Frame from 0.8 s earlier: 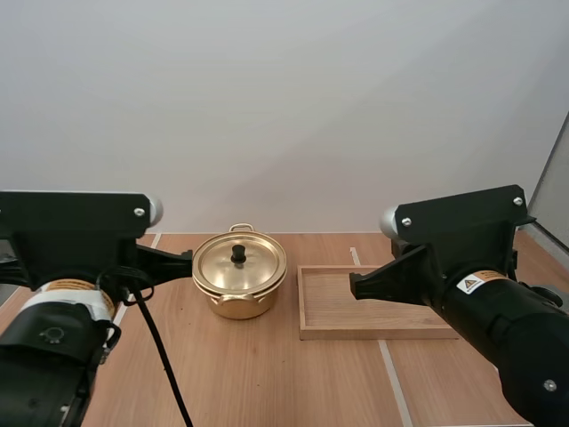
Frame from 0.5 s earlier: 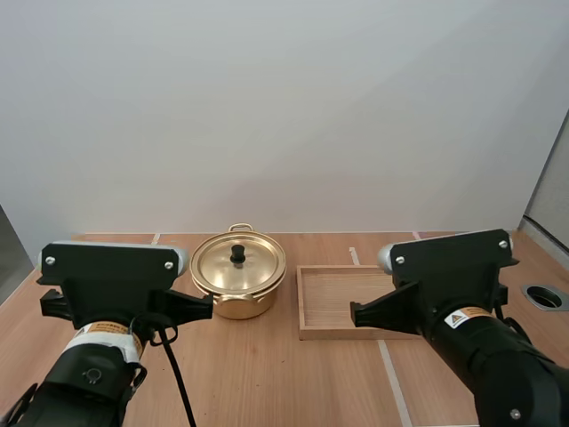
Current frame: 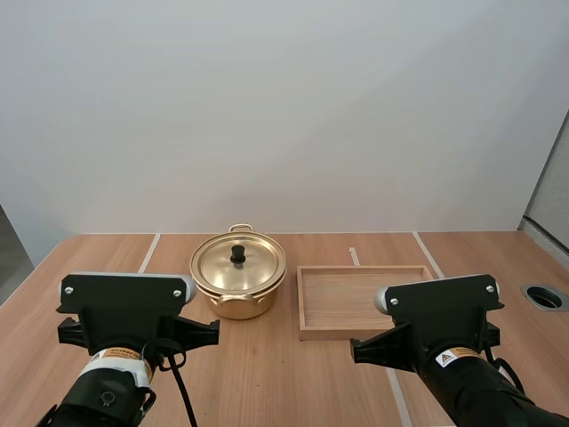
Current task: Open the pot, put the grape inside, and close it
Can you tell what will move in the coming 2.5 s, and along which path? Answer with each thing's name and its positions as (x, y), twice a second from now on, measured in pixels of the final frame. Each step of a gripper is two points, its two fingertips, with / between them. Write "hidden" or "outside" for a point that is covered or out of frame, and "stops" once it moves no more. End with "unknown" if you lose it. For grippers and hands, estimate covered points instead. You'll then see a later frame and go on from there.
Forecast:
robot's left gripper: (162, 294)/(162, 294) (162, 294)/(162, 294) (147, 285)/(147, 285) (140, 275)/(140, 275) (158, 286)/(158, 286) (165, 303)/(165, 303)
robot's right gripper: (399, 312)/(399, 312) (398, 316)/(398, 316) (405, 312)/(405, 312) (411, 295)/(411, 295) (421, 311)/(421, 311) (421, 313)/(421, 313)

